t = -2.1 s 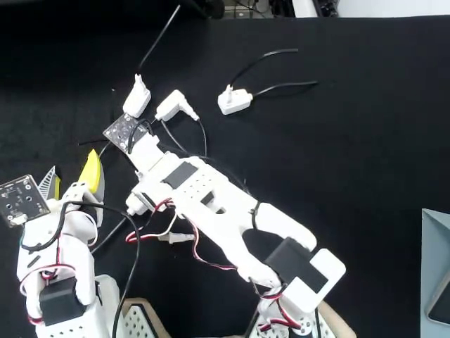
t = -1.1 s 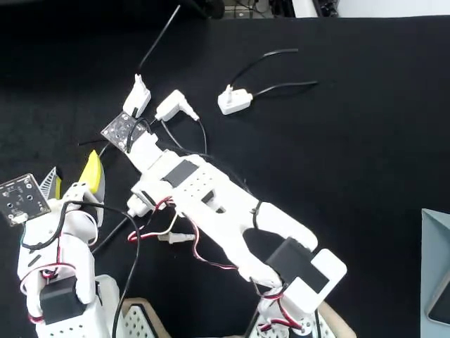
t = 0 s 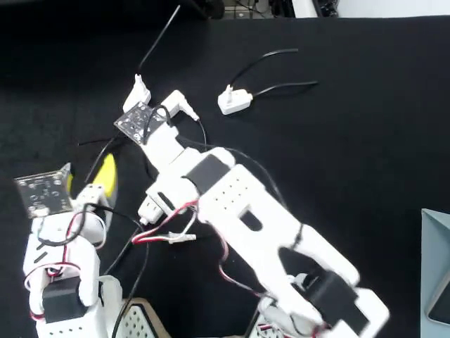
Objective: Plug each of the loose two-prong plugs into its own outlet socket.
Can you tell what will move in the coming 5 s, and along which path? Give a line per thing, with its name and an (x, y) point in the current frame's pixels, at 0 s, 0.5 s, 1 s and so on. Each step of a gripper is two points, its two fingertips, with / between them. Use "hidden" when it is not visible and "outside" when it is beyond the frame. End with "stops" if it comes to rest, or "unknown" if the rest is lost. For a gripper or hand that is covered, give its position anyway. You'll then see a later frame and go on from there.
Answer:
white outlet socket with black cord: (153, 206) (154, 205) (155, 204) (151, 199) (129, 175) (124, 171) stops
white two-prong plug with black cord: hidden (157, 192) (157, 192) hidden hidden hidden hidden (127, 156) stops
white outlet socket with black cord: hidden (224, 196) (224, 196) (224, 196) (224, 196) (224, 196) (224, 196) (224, 196) (224, 193) (219, 181) (218, 180)
left gripper: (70, 163)/(110, 154) (99, 197)/(134, 198) (124, 220)/(157, 229) (133, 197)/(160, 202) (123, 155)/(146, 157) (125, 154)/(149, 156) (152, 196)/(171, 203) (176, 232)/(190, 243) (181, 227)/(190, 235) (189, 211)/(197, 219) (170, 200)/(187, 201)
right gripper: (153, 183)/(173, 169) (208, 170)/(229, 160) (232, 171)/(253, 163) (250, 166)/(271, 161) (250, 166)/(271, 161) (254, 166)/(275, 161) (283, 165)/(305, 162) (309, 163)/(332, 163) stops

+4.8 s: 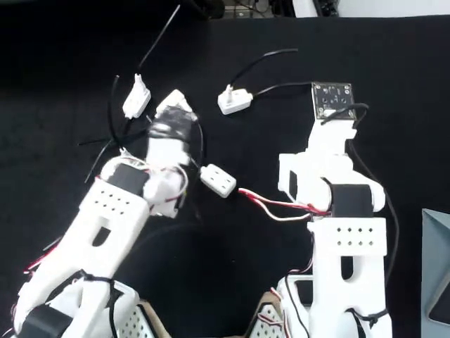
white two-prong plug with black cord: hidden (196, 216) (187, 216) (181, 216) (181, 216) (180, 214) (177, 210) (177, 202) (182, 186) (190, 166) (188, 166)
left gripper: (169, 203)/(179, 207) (174, 194)/(202, 188) (122, 183)/(148, 176) (92, 178)/(116, 172) (95, 182)/(118, 176) (96, 183)/(118, 178) (96, 183)/(118, 178) (95, 182)/(118, 177) (102, 173)/(126, 168) (120, 156)/(149, 151) (134, 143)/(168, 140)
right gripper: (309, 163)/(331, 163) (309, 163)/(331, 163) (239, 181)/(261, 174) (182, 196)/(205, 183) (169, 207)/(192, 196) (169, 208)/(189, 199) (169, 206)/(183, 199) (170, 199)/(181, 192) (175, 184)/(186, 178) (184, 170)/(195, 164) (183, 174)/(194, 168)

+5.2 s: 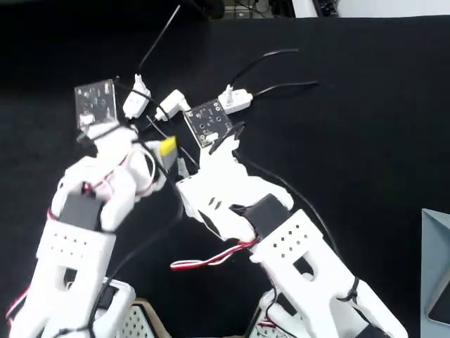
white two-prong plug with black cord: (184, 172) (186, 180) (210, 165) (255, 140) (266, 136) stops
white outlet socket with black cord: hidden hidden hidden (218, 180) (218, 180) (218, 180) (201, 193) (180, 208) (159, 224) (160, 227) (166, 228)
left gripper: (138, 139)/(175, 137) (149, 155)/(183, 158) (137, 155)/(171, 156) (134, 148)/(165, 150) (154, 141)/(178, 144) (172, 135)/(192, 134) (169, 144)/(193, 140) (161, 156)/(190, 150) (152, 169)/(187, 160) (152, 185)/(184, 181) (154, 201)/(181, 205)
right gripper: (179, 180)/(191, 173) (180, 187)/(191, 180) (204, 171)/(215, 166) (247, 145)/(259, 144) (257, 142)/(270, 142) stops

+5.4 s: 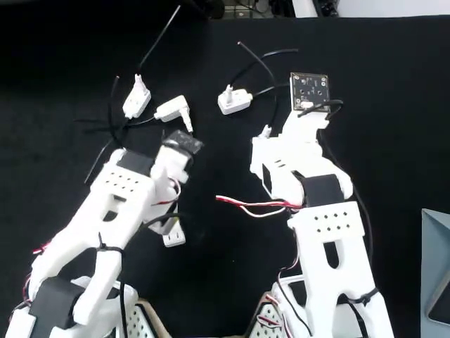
white outlet socket with black cord: (172, 228) (171, 228) (170, 226) (169, 226) (167, 228) (166, 229) (165, 230) (162, 229) (160, 229) (160, 229) (159, 224)
left gripper: (156, 215)/(179, 224) (154, 214)/(182, 207) (156, 223)/(181, 219) (156, 221)/(183, 217) (156, 223)/(186, 220) (156, 224)/(188, 223) (156, 225)/(189, 225) (154, 225)/(180, 225) (153, 225)/(177, 225) (152, 223)/(177, 224) (152, 216)/(177, 221)

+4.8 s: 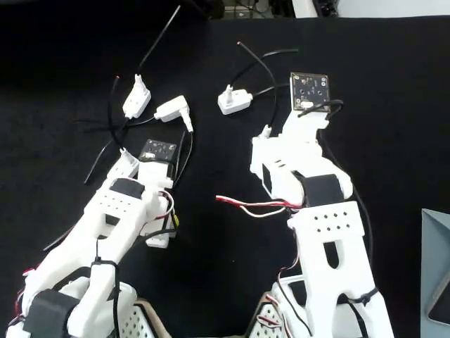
white two-prong plug with black cord: (264, 136) (264, 136) (249, 143) (214, 162) (177, 186) (155, 201) (154, 201) (153, 200) (151, 200) hidden (155, 209)
white outlet socket with black cord: (160, 230) (157, 216) (158, 208) (161, 204) (161, 204) (161, 204) (161, 204) (161, 204) (161, 204) hidden hidden
left gripper: (152, 223)/(177, 224) (152, 207)/(176, 216) (130, 188)/(156, 194) (89, 168)/(118, 166) (71, 174)/(97, 167) (66, 180)/(89, 170) (66, 180)/(88, 170) (66, 180)/(87, 169) (66, 180)/(88, 169) (67, 181)/(90, 171) (67, 182)/(92, 173)
right gripper: (256, 142)/(269, 142) (256, 142)/(269, 142) (241, 149)/(254, 148) (207, 169)/(220, 164) (172, 193)/(183, 186) (150, 208)/(161, 199) (149, 207)/(160, 199) (148, 206)/(158, 198) (146, 206)/(157, 197) (148, 210)/(158, 201) (150, 214)/(160, 204)

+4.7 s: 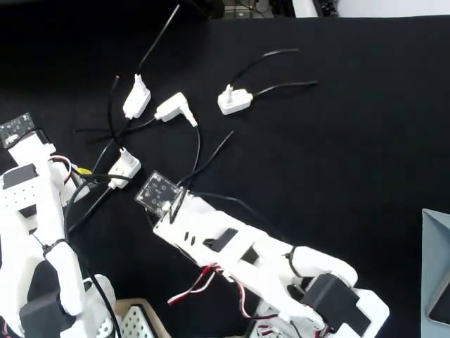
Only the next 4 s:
left gripper: (67, 182)/(91, 173) (67, 182)/(93, 174) (67, 182)/(93, 173) (74, 180)/(94, 174) (84, 183)/(98, 180) (94, 190)/(104, 190) (99, 199)/(110, 200) (102, 205)/(113, 205) (103, 207)/(115, 208)
right gripper: (149, 213)/(159, 204) (151, 214)/(161, 205) (152, 214)/(165, 200) (198, 194)/(214, 185) (232, 191)/(245, 186) (247, 205)/(257, 202) (254, 220)/(264, 217) (257, 225)/(267, 223) (258, 227)/(268, 225)

